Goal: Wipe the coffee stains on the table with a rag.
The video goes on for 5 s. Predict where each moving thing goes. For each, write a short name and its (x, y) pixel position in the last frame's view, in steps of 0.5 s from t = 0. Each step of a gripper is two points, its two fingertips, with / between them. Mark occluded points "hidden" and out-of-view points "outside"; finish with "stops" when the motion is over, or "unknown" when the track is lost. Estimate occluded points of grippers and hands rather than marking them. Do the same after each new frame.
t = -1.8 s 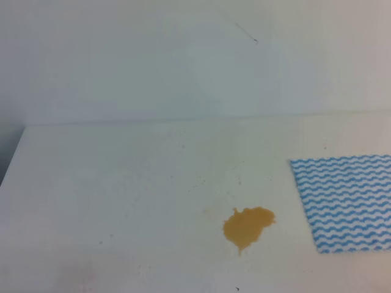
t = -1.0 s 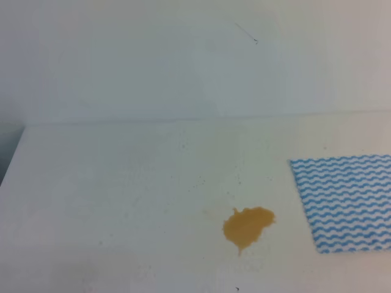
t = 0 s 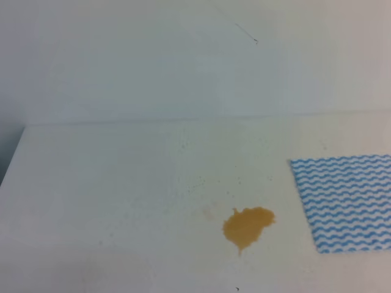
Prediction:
blue and white wavy rag: (353, 203) (353, 203) (353, 203) (353, 203) (351, 203) (338, 203) (300, 211) (253, 217) (256, 225) (288, 224) (280, 242)
robot's right gripper: outside outside outside (355, 166)/(373, 160) (344, 180)/(365, 175) (346, 185)/(346, 185) (289, 186)/(289, 186) (224, 209)/(224, 209) (230, 237)/(231, 237) (287, 225)/(287, 225) (246, 249)/(246, 249)

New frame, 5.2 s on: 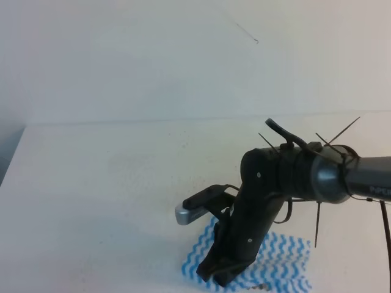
blue and white wavy rag: (249, 261) (300, 253) (280, 272) (253, 283) (233, 256) (250, 216) (230, 215) (214, 218) (189, 226) (191, 231) (221, 208)
robot's right gripper: (229, 266)/(229, 266) (283, 252)/(284, 252) (246, 288)/(246, 288) outside (192, 235)/(192, 235) (267, 176)/(267, 176) (245, 187)/(245, 186) (175, 203)/(176, 202) (172, 186)/(188, 174) (173, 218)/(182, 212) (229, 205)/(229, 205)

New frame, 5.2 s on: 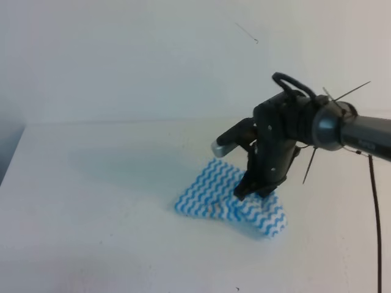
blue and white wavy rag: (233, 199) (241, 195) stops
robot's right gripper: (249, 190)/(249, 190) (270, 95)/(270, 95) outside outside outside outside outside outside outside outside outside

